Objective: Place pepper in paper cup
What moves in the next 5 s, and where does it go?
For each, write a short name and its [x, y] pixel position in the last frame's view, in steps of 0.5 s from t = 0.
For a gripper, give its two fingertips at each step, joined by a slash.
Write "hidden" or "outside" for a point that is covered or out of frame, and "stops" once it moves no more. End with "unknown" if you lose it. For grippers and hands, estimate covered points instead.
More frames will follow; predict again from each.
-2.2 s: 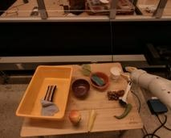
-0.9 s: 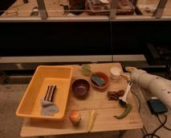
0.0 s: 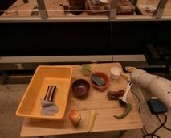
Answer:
robot's right gripper: [120, 73]/[127, 67] [120, 73]/[128, 67] [125, 69]/[135, 65] [125, 70]/[135, 66] [131, 65]/[142, 62] [134, 64]/[146, 61] [136, 62]/[148, 60] [146, 73]/[159, 71] [148, 89]/[160, 87] [148, 89]/[160, 88] [146, 98]/[157, 97]

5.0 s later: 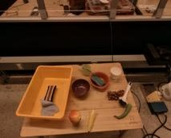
robot's right gripper: [146, 98]/[157, 97] [142, 106]/[151, 105] [132, 110]/[141, 109] [124, 111]/[136, 109] [121, 107]/[136, 105] [118, 109]/[134, 107] [119, 110]/[132, 109] [120, 110]/[132, 109] [119, 107]/[131, 106] [121, 106]/[128, 105] [121, 106]/[128, 106]

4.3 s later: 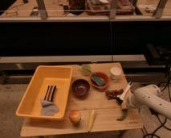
green pepper: [124, 112] [124, 113] [125, 113] [125, 114] [124, 113] [124, 107] [125, 94] [123, 83] [119, 76] [117, 69] [114, 63]
robot's right gripper: [121, 106]/[129, 105] [121, 106]/[128, 106] [123, 106]/[126, 106] [124, 106]/[126, 106] [124, 106]/[126, 106] [124, 101]/[126, 101] [126, 90]/[129, 89] [122, 77]/[124, 77] [120, 71]/[122, 71] [115, 62]/[118, 62] [114, 58]/[117, 58]

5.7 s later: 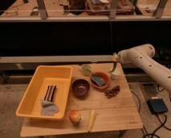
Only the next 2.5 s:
green pepper: [114, 63] [117, 59] [118, 59] [120, 60] [120, 62] [120, 63]
robot's right gripper: [114, 58]/[117, 58] [117, 55]/[119, 55] [118, 55]/[121, 55] [120, 56]/[122, 56] [120, 58]/[122, 58] [120, 59]/[122, 59]

